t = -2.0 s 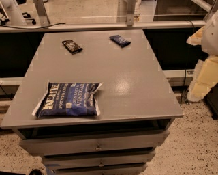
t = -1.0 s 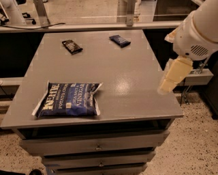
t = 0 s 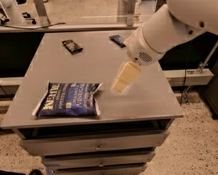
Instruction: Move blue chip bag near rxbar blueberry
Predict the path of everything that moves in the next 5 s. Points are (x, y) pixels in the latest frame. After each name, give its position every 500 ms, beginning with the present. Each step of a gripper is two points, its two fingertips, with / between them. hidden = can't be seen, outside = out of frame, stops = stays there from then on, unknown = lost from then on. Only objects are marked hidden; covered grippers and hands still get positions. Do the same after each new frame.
blue chip bag: (68, 99) (68, 99) (68, 99) (68, 99) (68, 99) (73, 94) (78, 88) (101, 77) (118, 72) (127, 66) (139, 57)
gripper with yellow fingers: (114, 91)/(125, 43) (98, 97)/(111, 50) (85, 101)/(100, 56) (77, 106)/(91, 64) (75, 115)/(87, 74) (80, 104)/(89, 76) (85, 93)/(91, 78) (107, 77)/(113, 65) (124, 71)/(129, 60) (133, 65)/(138, 55) (144, 56)/(148, 47)

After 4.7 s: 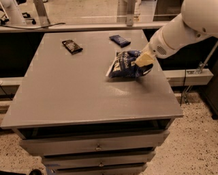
blue chip bag: (130, 64) (143, 53) (147, 43) (148, 33) (145, 28) (138, 25) (133, 27) (127, 29) (122, 32) (120, 34) (124, 34)
blue rxbar blueberry bar: (120, 41) (120, 41) (120, 41) (120, 41) (120, 41) (120, 41) (120, 41) (119, 41) (113, 43) (109, 44) (108, 44)
gripper with yellow fingers: (136, 63)/(141, 54) (148, 52)/(151, 44) (152, 43)/(154, 36) (152, 33)/(154, 27) (148, 28)/(150, 23) (142, 25)/(144, 21) (136, 28)/(138, 23) (130, 32)/(132, 26) (126, 35)/(127, 29) (124, 36)/(126, 31) (128, 37)/(129, 31)

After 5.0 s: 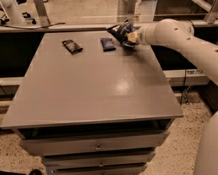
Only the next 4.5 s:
blue chip bag: (124, 34) (129, 34) (130, 35) (130, 36) (130, 38) stops
gripper with yellow fingers: (128, 37)/(129, 31) (132, 38)/(134, 32) (132, 40)/(135, 32) (130, 42)/(134, 31) (127, 45)/(133, 31) (125, 46)/(135, 29) (129, 45)/(140, 29) (136, 49)/(148, 31) (146, 61)/(162, 39) (154, 71)/(172, 45)

